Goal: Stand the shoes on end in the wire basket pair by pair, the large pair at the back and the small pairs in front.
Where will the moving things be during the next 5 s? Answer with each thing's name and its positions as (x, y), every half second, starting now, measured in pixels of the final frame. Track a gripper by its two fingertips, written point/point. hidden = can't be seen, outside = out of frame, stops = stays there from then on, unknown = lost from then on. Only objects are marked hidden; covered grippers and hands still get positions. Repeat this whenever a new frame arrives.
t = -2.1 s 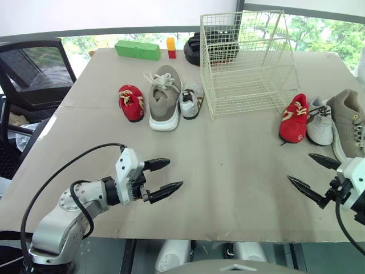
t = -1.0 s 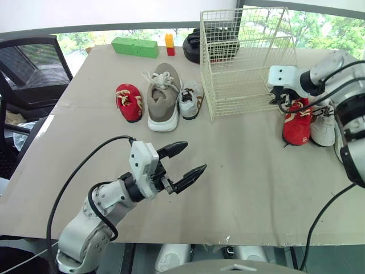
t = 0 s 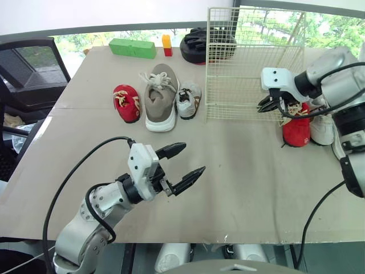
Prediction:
cream wire basket: (254, 65) (257, 72) (256, 73) (256, 73) (250, 72) (243, 77) (247, 79) (249, 81) (250, 81) stops
large taupe sneaker: (161, 98) (163, 98) (162, 98) (162, 98) (157, 99) (156, 99) (161, 98) (163, 98) (164, 98) (167, 97) (177, 74)
left gripper: (186, 144)/(205, 167) (185, 143)/(204, 166) (183, 143)/(202, 166) (182, 144)/(201, 166) (182, 144)/(199, 166) (180, 146)/(198, 167) (158, 136)/(179, 155) (135, 107)/(162, 111) (146, 102)/(171, 105) (158, 100)/(171, 102) (161, 75)/(171, 81)
right gripper: (258, 105)/(257, 111) (257, 108)/(258, 112) (252, 115)/(253, 122) (253, 104)/(254, 122) (244, 115)/(244, 120) (240, 122)/(239, 127) (240, 118)/(240, 137) (250, 121)/(240, 152) (257, 123)/(243, 151) (261, 122)/(246, 150) (265, 94)/(248, 125)

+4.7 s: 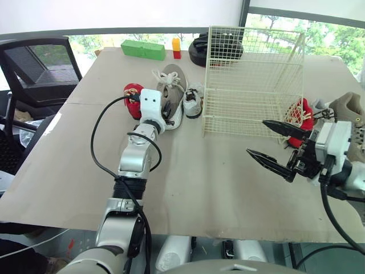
cream wire basket: (254, 82) (252, 81) (250, 79) (250, 79) (248, 78) stops
large taupe sneaker: (169, 97) (182, 59) (205, 35) (234, 61) (237, 63) (233, 60) (228, 59) (225, 49) (230, 13) (225, 25) (222, 33)
large taupe sneaker: (354, 133) (354, 132) (354, 131) (354, 130) (352, 129) stops
small white sneaker: (194, 100) (191, 100) (189, 99) (189, 99) (186, 99) stops
small white sneaker: (323, 123) (323, 122) (322, 121) (323, 120) (321, 119) stops
small red shoe: (299, 123) (299, 122) (298, 121) (298, 121) (297, 120) (295, 119) stops
left gripper: (161, 100)/(169, 101) (161, 58)/(171, 67) (171, 35)/(181, 51) (200, 66)/(203, 81) (177, 28)/(183, 35) (173, 19)/(181, 19) (199, 49)/(204, 51) (217, 59)/(220, 63) (207, 2)/(211, 8) (209, 19)/(212, 23) (199, 15)/(206, 39)
right gripper: (262, 122)/(246, 150) (267, 76)/(248, 108) (270, 28)/(251, 67) (258, 27)/(256, 56) (259, 40)/(259, 55) (262, 44)/(258, 57) (260, 50)/(254, 62) (264, 60)/(252, 75) (293, 86)/(259, 112) (323, 106)/(289, 130) (320, 100)/(290, 123)

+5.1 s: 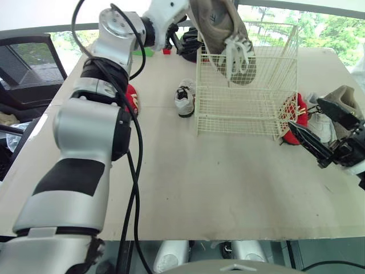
large taupe sneaker: (221, 34) (224, 43) (226, 46) (224, 46) (224, 46) (220, 47) (217, 47) (218, 47) (217, 46) (222, 45) (221, 47)
large taupe sneaker: (350, 128) (349, 127) (350, 129) (349, 128) (349, 128) (347, 127) (347, 121) (356, 91) (354, 46) (290, 3) (276, 14)
left gripper: (197, 11)/(204, 40) (188, 0)/(205, 22) (222, 73)/(236, 86) (239, 106)/(253, 128) (250, 120)/(265, 145) (253, 118)/(267, 146) (248, 117)/(264, 144) (248, 115)/(262, 141) (244, 112)/(258, 138) (212, 90)/(233, 109) (196, 89)/(220, 106)
right gripper: (317, 99)/(288, 122) (322, 98)/(294, 119) (362, 106)/(327, 118) outside (359, 110)/(351, 130) (350, 109)/(346, 131) (346, 109)/(346, 128) outside outside (297, 0)/(292, 0) (282, 9)/(278, 13)

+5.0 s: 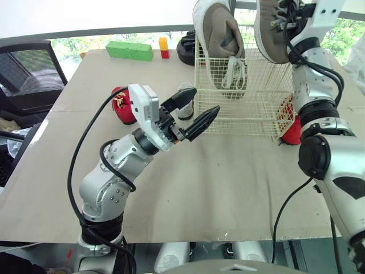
large taupe sneaker: (221, 47) (224, 46) (227, 45) (228, 45) (226, 46) (228, 46) (224, 46) (219, 42) stops
large taupe sneaker: (276, 14) (300, 57) (324, 100) (323, 143) (305, 186) (299, 204) (317, 107) (288, 32) (274, 18) (275, 34) (264, 36)
small white sneaker: (314, 117) (317, 118) (320, 119) (321, 120) (319, 119) (321, 120) (317, 118) stops
left gripper: (196, 89)/(220, 106) (201, 93)/(222, 111) (205, 98)/(224, 116) (207, 115)/(220, 138) (207, 142)/(213, 171) (208, 152)/(213, 184) (207, 147)/(213, 179) (201, 119)/(212, 144) (190, 96)/(204, 116) (175, 86)/(194, 102) (152, 94)/(173, 100)
right gripper: (282, 9)/(278, 13) (317, 51)/(312, 56) (351, 94)/(347, 100) (347, 131)/(345, 140) (318, 163)/(318, 179) (300, 179)/(305, 197) outside (288, 0)/(283, 0) (289, 15)/(284, 18) (288, 43)/(280, 50) (272, 84)/(256, 106)

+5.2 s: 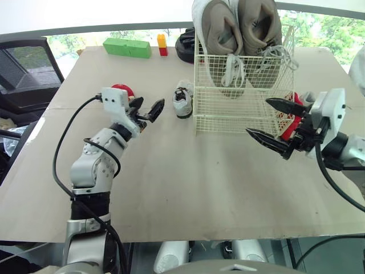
cream wire basket: (244, 78) (248, 79) (244, 78) (252, 79) (250, 79) (248, 78) (245, 78) stops
large taupe sneaker: (220, 44) (225, 44) (220, 44) (228, 43) (226, 43) (225, 43) (221, 44) stops
large taupe sneaker: (259, 37) (265, 38) (260, 37) (268, 38) (266, 37) (265, 37) (261, 37) stops
small white sneaker: (184, 99) (186, 99) (184, 98) (186, 116) (193, 107) (201, 99) (202, 91) (217, 43) (225, 58) (225, 77) (224, 83)
left gripper: (143, 98)/(164, 99) (175, 101)/(194, 106) (174, 102)/(181, 102) (162, 118)/(167, 126) (171, 115)/(177, 122) (180, 112)/(187, 119) (196, 97)/(201, 100) (213, 45)/(218, 48) (220, 58)/(224, 62) (217, 60)/(221, 78) (216, 60)/(222, 86)
right gripper: (265, 100)/(246, 128) (249, 112)/(230, 143) (245, 113)/(225, 144) (225, 67)/(216, 114) (221, 81)/(214, 109) (216, 95)/(213, 104) (213, 96)/(210, 100) (258, 96)/(238, 118) (286, 103)/(258, 130) (296, 110)/(265, 138) (310, 110)/(279, 136)

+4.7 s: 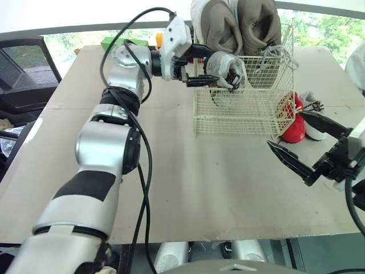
cream wire basket: (244, 79) (245, 79) (246, 79) (244, 79) (245, 79) (243, 79) (240, 80) (240, 82) (245, 85) (249, 84) (251, 84)
large taupe sneaker: (219, 45) (221, 45) (222, 45) (220, 46) (220, 46) (219, 46) (215, 47) (215, 49) (222, 50) (226, 49) (229, 49)
large taupe sneaker: (259, 37) (261, 38) (261, 38) (259, 38) (260, 39) (258, 38) (253, 39) (251, 43) (260, 47) (265, 47) (267, 47)
small white sneaker: (225, 78) (223, 85) (221, 91) (219, 91) (220, 91) (219, 91) (216, 92) (216, 93) (219, 95) (222, 94) (224, 94)
small white sneaker: (314, 115) (315, 116) (316, 116) (315, 115) (323, 101) (340, 46) (290, 39) (271, 66) (270, 85) (274, 86) (276, 86)
left gripper: (216, 52)/(220, 79) (216, 66)/(224, 91) (220, 85)/(231, 110) (239, 116)/(247, 148) (237, 115)/(249, 148) (227, 109)/(240, 139) (199, 104)/(216, 124) (188, 111)/(204, 132) (168, 109)/(187, 122) (141, 109)/(164, 112) (139, 112)/(161, 112)
right gripper: (298, 112)/(267, 141) (318, 109)/(287, 132) (331, 104)/(305, 122) (319, 96)/(311, 112) (325, 91)/(324, 99) (353, 44)/(351, 48) (301, 43)/(295, 45) (283, 66)/(271, 70) (281, 92)/(253, 103) (274, 96)/(248, 118) (271, 83)/(246, 106)

